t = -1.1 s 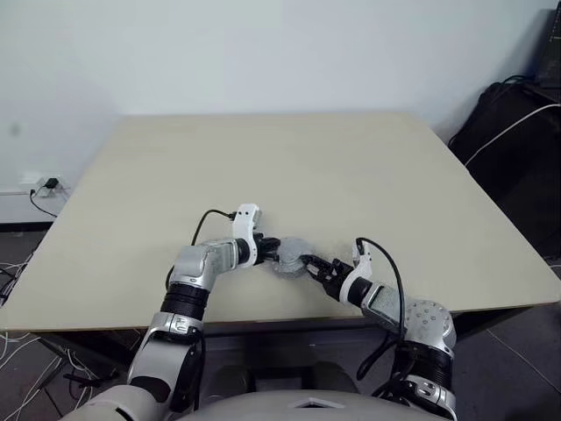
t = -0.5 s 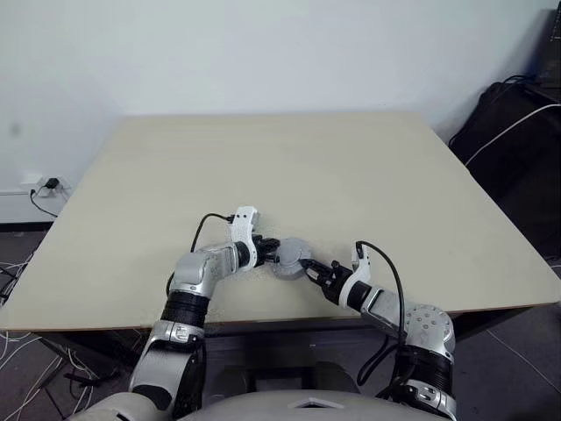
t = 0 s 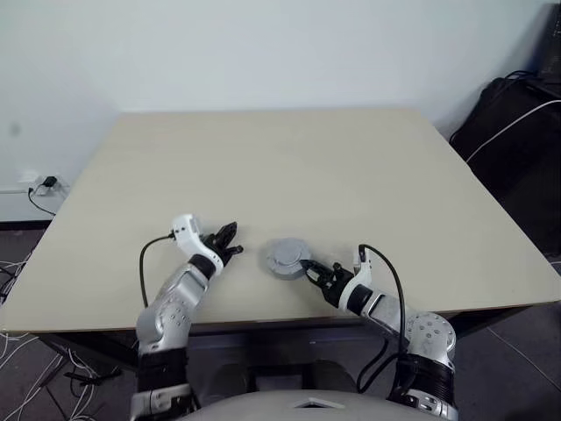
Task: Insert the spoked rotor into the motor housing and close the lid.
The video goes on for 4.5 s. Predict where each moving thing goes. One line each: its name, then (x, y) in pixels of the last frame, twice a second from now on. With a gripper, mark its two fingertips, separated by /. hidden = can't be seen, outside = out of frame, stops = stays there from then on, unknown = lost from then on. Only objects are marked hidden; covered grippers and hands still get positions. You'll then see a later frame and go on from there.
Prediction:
gray round motor housing: (288, 261) (286, 229) (273, 227) (261, 241) (256, 242) (246, 238) (234, 212) (239, 218) (236, 223) (234, 228)
gray round lid: (288, 254) (285, 222) (272, 221) (260, 236) (255, 236) (246, 234) (234, 208) (239, 214) (236, 218) (233, 223)
left gripper: (236, 222)/(243, 249) (242, 222)/(245, 232) (252, 223)/(254, 229) (259, 223)/(258, 234) (257, 225)/(255, 234) (247, 225)/(247, 232) (235, 199)/(236, 206) (234, 208)/(241, 211) (204, 228)/(226, 229) (174, 249)/(212, 246)
right gripper: (300, 261)/(304, 268) (298, 230)/(301, 238) (286, 227)/(289, 237) (277, 241)/(281, 250) (272, 241)/(277, 250) (294, 241)/(290, 247) (331, 240)/(299, 255) (343, 243)/(309, 255) (353, 245)/(318, 253) (364, 246)/(327, 251)

